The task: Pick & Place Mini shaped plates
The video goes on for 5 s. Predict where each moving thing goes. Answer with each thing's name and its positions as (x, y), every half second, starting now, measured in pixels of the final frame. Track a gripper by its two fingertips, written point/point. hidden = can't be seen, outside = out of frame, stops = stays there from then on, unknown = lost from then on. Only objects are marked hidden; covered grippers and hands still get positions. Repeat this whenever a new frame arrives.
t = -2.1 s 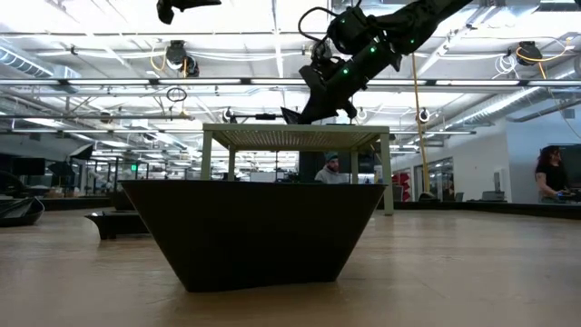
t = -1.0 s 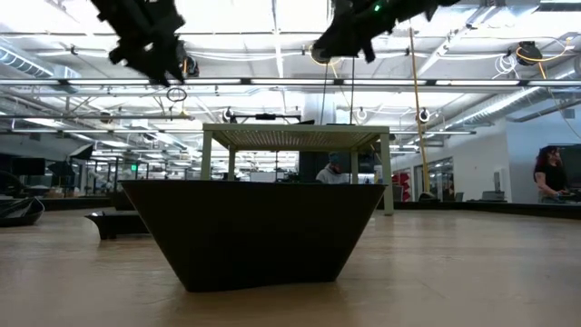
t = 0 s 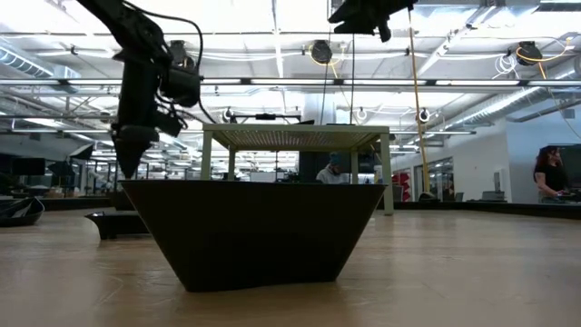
black square bowl: (125, 201) (125, 201) (143, 161) (161, 121) (202, 89) (244, 98) (247, 114) stops
robot's left gripper: (124, 175)/(127, 180) (120, 198)/(123, 204) (115, 201)/(115, 201) (118, 150)/(118, 150) (213, 76)/(213, 76) (249, 107)/(249, 107) (248, 110)/(249, 110) (262, 74)/(266, 69) (130, 83)/(131, 74) (14, 136)/(25, 136) outside
robot's right gripper: (329, 21)/(334, 29) (330, 22)/(335, 30) (330, 24)/(335, 32) (331, 26)/(336, 33) (331, 27)/(336, 34) (333, 33)/(338, 39) (335, 36)/(339, 42) (336, 40)/(341, 45) (337, 39)/(341, 44) (340, 44)/(343, 48) (341, 47)/(344, 51)

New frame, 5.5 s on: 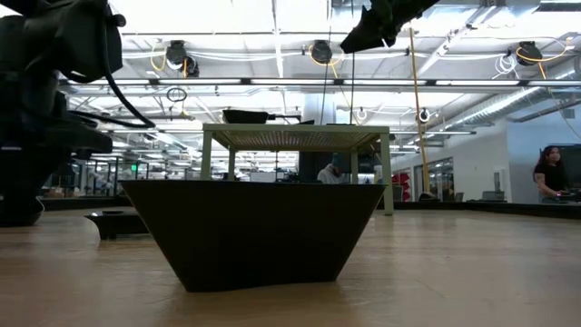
black teardrop dish: (16, 213) (89, 172) (180, 95) (240, 37) (253, 25) (253, 25) (255, 26) (258, 27) (263, 29) (279, 49) (300, 85)
robot's left gripper: outside/(11, 235) (50, 213)/(51, 213) (190, 100)/(190, 100) (250, 38)/(251, 38) (254, 33)/(254, 33) (254, 34)/(255, 33) (254, 34)/(255, 33) (254, 33)/(256, 31) (254, 32)/(258, 26) (254, 33)/(267, 11) (250, 28)/(264, 5)
robot's right gripper: (341, 47)/(344, 51) (341, 47)/(345, 51) (334, 33)/(338, 40) outside/(306, 8) (272, 4)/(277, 14) (271, 11)/(278, 17) (266, 26)/(272, 30) (269, 26)/(270, 27) (270, 27)/(270, 27) (284, 45)/(284, 45) (309, 91)/(309, 91)

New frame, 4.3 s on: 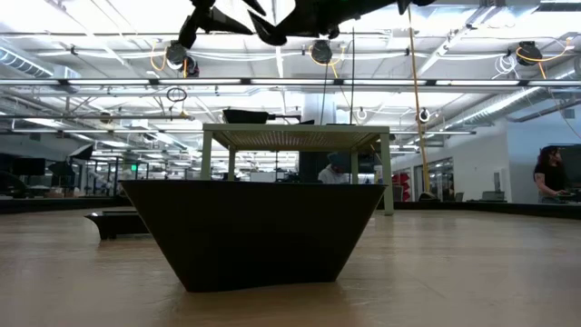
black teardrop dish: (267, 30) (298, 78) (304, 95) (305, 104) (301, 117) (301, 122) stops
robot's left gripper: (255, 31)/(266, 13) (252, 31)/(266, 8) (239, 17)/outside outside outside outside (202, 78)/(218, 60) (170, 166)/(187, 160) (157, 220)/(173, 224) (183, 197)/(183, 197) (225, 125)/(225, 124)
robot's right gripper: (275, 33)/(275, 33) (305, 77)/(305, 77) (310, 98)/(310, 98) (310, 107)/(310, 107) (308, 118)/(308, 118) (305, 104)/(314, 109) (314, 55)/(321, 60) (335, 43)/(341, 48) (343, 52)/(349, 56) (344, 53)/(349, 57) (340, 49)/(345, 55)

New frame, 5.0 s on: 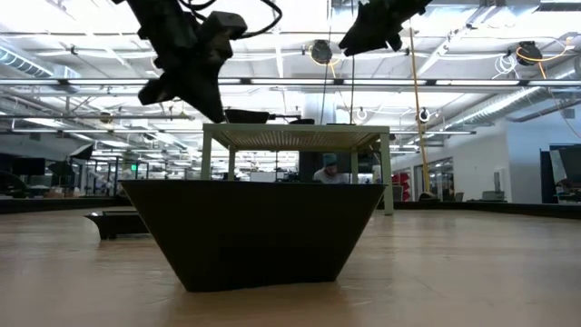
black rectangular mini plate: hidden hidden hidden (246, 151) (275, 118) (284, 108) (286, 106) (289, 106) (295, 111) (329, 80) (339, 91)
robot's left gripper: (225, 125)/(225, 124) (183, 192)/(196, 190) (181, 233)/(189, 233) (227, 166)/(227, 165) (268, 117)/(268, 117) (275, 112)/(275, 111) (281, 105)/(281, 105) (280, 106)/(281, 104) (283, 102)/(291, 93) (291, 82)/(306, 60) (295, 77)/(307, 56)
robot's right gripper: (340, 49)/(345, 55) (341, 70)/(347, 75) (341, 72)/(346, 77) (341, 72)/(346, 77) (313, 58)/(316, 67) (288, 92)/(291, 98) (290, 100)/(293, 105) (293, 105)/(293, 105) (294, 106)/(294, 106) (333, 79)/(333, 79) (349, 91)/(349, 91)

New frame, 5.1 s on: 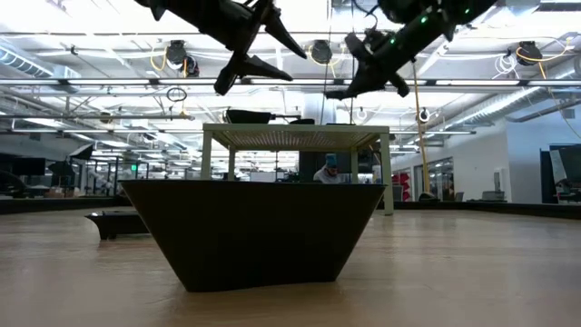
black rectangular mini plate: (340, 94) (335, 110) (336, 113) (337, 115) (338, 117) (340, 123) stops
black rectangular mini plate: (125, 224) (125, 224) (125, 224) (125, 224) (125, 224) (125, 224) (125, 224) (125, 224) (125, 224) (127, 224) (162, 188)
robot's left gripper: (296, 77)/(308, 56) (282, 46)/(291, 25) (251, 4)/outside outside outside outside (243, 3)/outside (210, 70)/(220, 51) (152, 154)/(155, 141) (134, 234)/(134, 231) (146, 206)/(146, 205)
robot's right gripper: (347, 94)/(347, 94) (344, 111)/(344, 111) (345, 114)/(345, 114) (345, 114)/(345, 114) (346, 116)/(346, 116) (345, 115)/(348, 117) (340, 105)/(349, 110) (349, 50)/(355, 55) (362, 36)/(367, 42) (366, 47)/(371, 52) (367, 51)/(372, 55)

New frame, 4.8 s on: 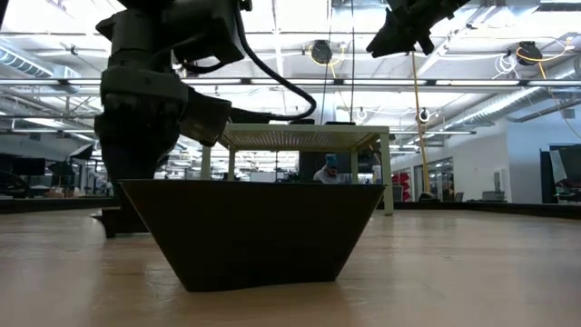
black rectangular mini plate: (130, 223) (227, 119) (293, 58) (302, 52) (308, 50) (311, 58) (319, 74) (333, 89) (335, 101) (333, 112) (333, 114)
robot's left gripper: (136, 229)/(136, 228) (212, 122)/(212, 121) (282, 61)/(282, 61) (294, 47)/(295, 46) (294, 47)/(294, 47) (294, 46)/(295, 46) (292, 48)/(300, 39) (291, 44)/(305, 25) (284, 29)/(295, 15) (260, 6)/outside outside
robot's right gripper: (367, 50)/(372, 55) (366, 48)/(371, 53) (321, 21)/(322, 27) (299, 39)/(301, 44) (298, 45)/(301, 47) (301, 52)/(302, 52) (305, 62)/(305, 62) (339, 88)/(339, 88) (341, 104)/(341, 104) (340, 110)/(340, 110) (341, 113)/(341, 113)

